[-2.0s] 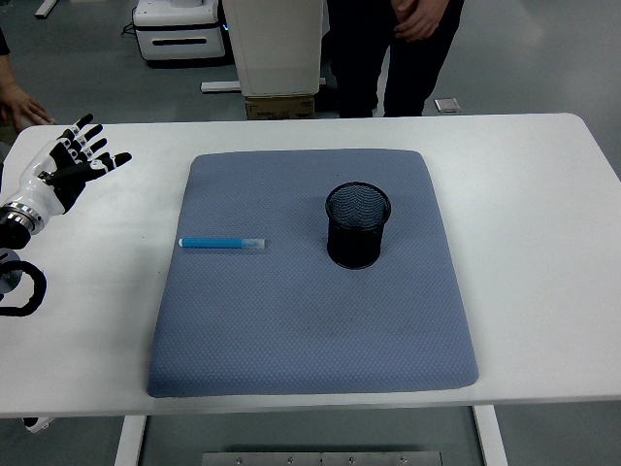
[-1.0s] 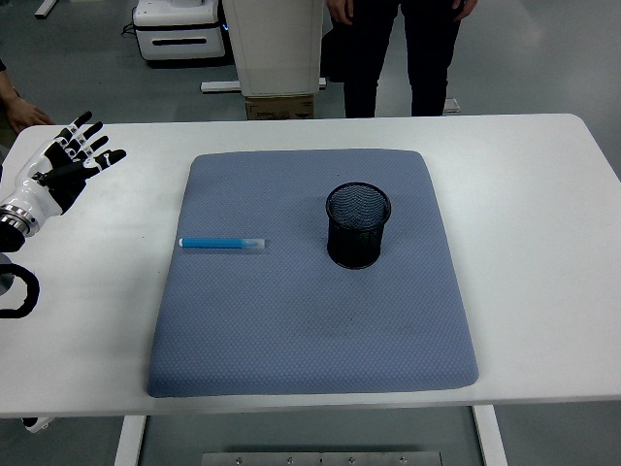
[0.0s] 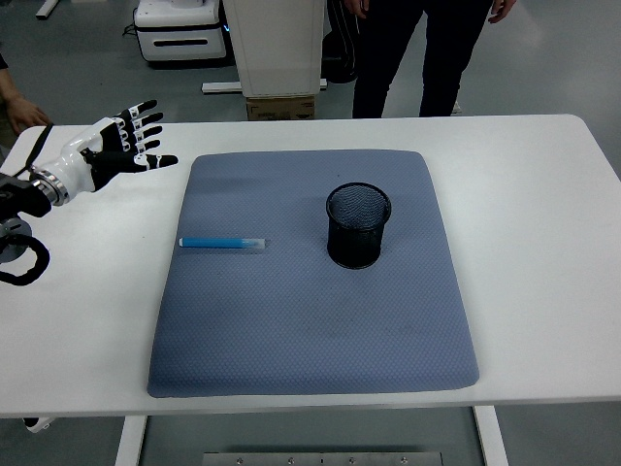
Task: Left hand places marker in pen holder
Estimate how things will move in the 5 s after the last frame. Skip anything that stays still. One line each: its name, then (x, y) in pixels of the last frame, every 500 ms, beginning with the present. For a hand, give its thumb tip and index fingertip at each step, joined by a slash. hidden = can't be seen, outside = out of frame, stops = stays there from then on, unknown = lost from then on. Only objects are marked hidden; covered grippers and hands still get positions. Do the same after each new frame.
five-fingered robot hand: (177, 160)/(155, 103) (212, 163)/(206, 90) (225, 218)/(254, 146) (215, 248)/(266, 187) (204, 264)/(257, 209) (195, 272)/(249, 220) (196, 276)/(252, 224) (206, 271)/(262, 224) (205, 268)/(262, 228) (210, 270)/(260, 240) (217, 267)/(256, 248)
seated person's hand: (43, 114)/(50, 124) (41, 112)/(49, 123) (23, 103)/(18, 118) (39, 106)/(41, 118) (39, 112)/(45, 122) (42, 115)/(49, 123) stops
standing person's left hand: (367, 10)/(365, 18) (376, 8)/(374, 17) (364, 7)/(362, 16) (359, 8)/(358, 15) (349, 6)/(349, 13) (337, 7)/(337, 14) (335, 7)/(335, 14) (327, 7)/(327, 14) (310, 8)/(309, 15) (286, 8)/(286, 15) (274, 5)/(274, 11)
standing person's right hand: (493, 13)/(490, 22) (489, 13)/(487, 23) (485, 10)/(484, 18) (480, 9)/(479, 16) (473, 5)/(471, 12) (459, 2)/(457, 9) (455, 0)/(454, 3) (450, 18)/(448, 24) (433, 18)/(432, 25) (398, 5)/(399, 15) (386, 2)/(387, 11)

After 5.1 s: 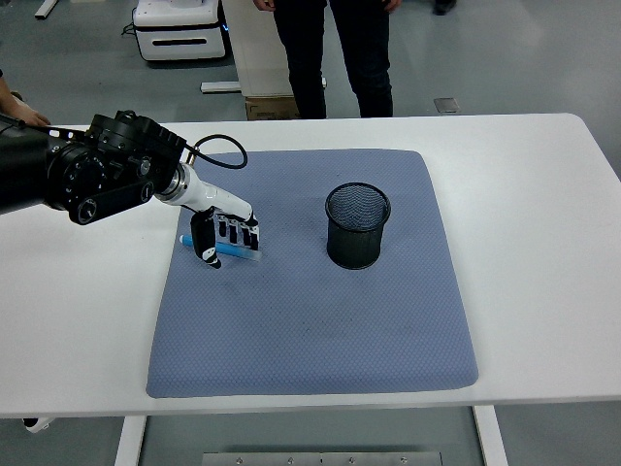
five-fingered robot hand: (218, 266)/(255, 249) (225, 266)/(256, 253) (227, 261)/(255, 252) (229, 260)/(254, 252) (226, 260)/(250, 253) (226, 259)/(245, 256) stops
standing person's left hand: (273, 4)/(273, 11) (270, 3)/(270, 10) (271, 5)/(271, 12) (272, 7)/(273, 15) (272, 10)/(273, 18) (275, 24)/(273, 32) (271, 76)/(263, 85) (267, 94)/(259, 102) (266, 96)/(258, 102) (230, 80)/(225, 88) (189, 82)/(183, 94)
standing person's right hand: (384, 2)/(385, 11) (380, 2)/(382, 11) (382, 2)/(383, 11) (385, 0)/(385, 6) outside (344, 16)/(350, 34) (315, 80)/(323, 100) (307, 95)/(315, 115) (306, 92)/(311, 115) (293, 92)/(305, 115) (238, 81)/(248, 101)

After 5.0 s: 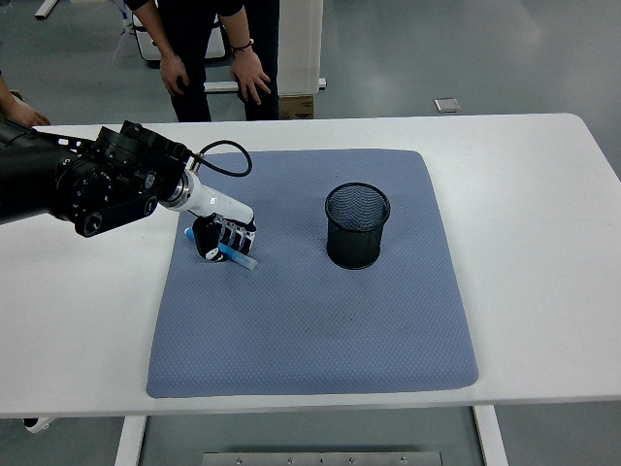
blue marker: (220, 249) (220, 248) (218, 243) (223, 232) (234, 213) (254, 189) (277, 178) (318, 179) (356, 178) (390, 181) (398, 183)
five-fingered robot hand: (223, 259)/(244, 254) (223, 258)/(243, 255) (221, 252)/(241, 249) (228, 242)/(247, 238) (239, 223)/(258, 217) (259, 199)/(278, 192) (282, 187)/(302, 179) (322, 187)/(342, 177) (360, 187)/(381, 175) (396, 188)/(415, 174) (403, 188)/(422, 170)
standing person's left hand: (187, 83)/(181, 94) (182, 77)/(179, 87) (184, 72)/(181, 83) (182, 72)/(180, 83) (182, 72)/(180, 83) (183, 72)/(180, 82) (182, 70)/(180, 82) outside outside (182, 74)/(179, 84) (183, 73)/(180, 84)
standing person's right hand: (236, 81)/(245, 100) (211, 73)/(220, 93) (208, 69)/(218, 91) (206, 68)/(216, 90) (206, 68)/(216, 90) (206, 68)/(217, 91) (207, 68)/(217, 91) (207, 68)/(217, 91) outside outside (206, 69)/(217, 91)

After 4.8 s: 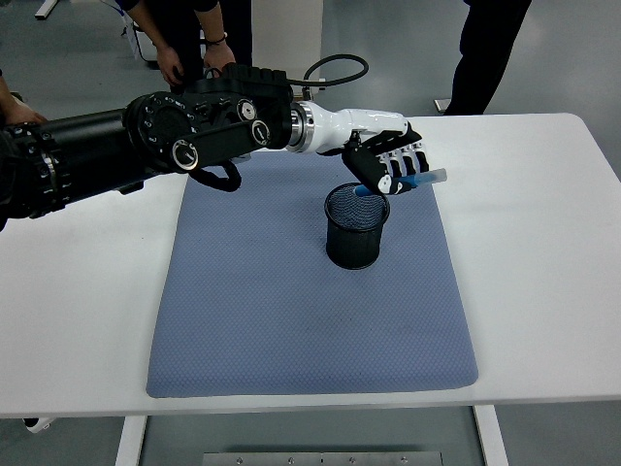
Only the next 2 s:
blue marker: (401, 183) (391, 187) (365, 214) (355, 224) (355, 224)
five-fingered robot hand: (407, 188)/(425, 172) (392, 180)/(409, 155) (345, 143)/(352, 79) (272, 111)/(261, 42) (192, 113)/(164, 61)
standing person's left hand: (183, 74)/(180, 84) (183, 72)/(180, 83) (178, 68)/(176, 81) (154, 47)/(155, 61) (125, 25)/(129, 36)
standing person's right hand: (205, 70)/(216, 91) (207, 67)/(217, 90) (207, 65)/(216, 85) (203, 46)/(215, 63) (207, 20)/(221, 39)

